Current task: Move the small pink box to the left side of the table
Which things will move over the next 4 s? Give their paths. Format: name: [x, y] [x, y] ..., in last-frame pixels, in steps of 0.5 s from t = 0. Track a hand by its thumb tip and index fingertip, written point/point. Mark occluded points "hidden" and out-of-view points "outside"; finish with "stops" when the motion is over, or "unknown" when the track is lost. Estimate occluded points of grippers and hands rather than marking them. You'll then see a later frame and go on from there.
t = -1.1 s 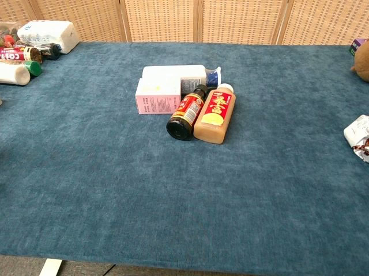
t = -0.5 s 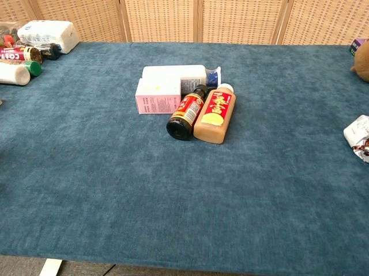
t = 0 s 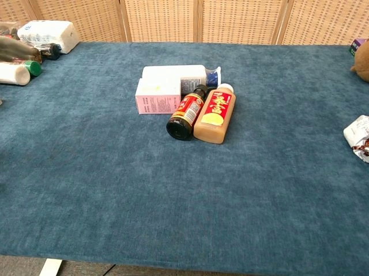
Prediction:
small pink box: [159, 96] [159, 96] [159, 96] [148, 96] [121, 96] [86, 96] [86, 96] [86, 96] [85, 100]
five-fingered robot hand: [1, 103]/[39, 53] [91, 106]/[117, 54] [161, 105]/[176, 62] [187, 111]/[196, 72] [162, 116]/[171, 77] [95, 92]/[111, 44] [50, 105]/[74, 58] [67, 109]/[87, 66] [79, 112]/[92, 78]

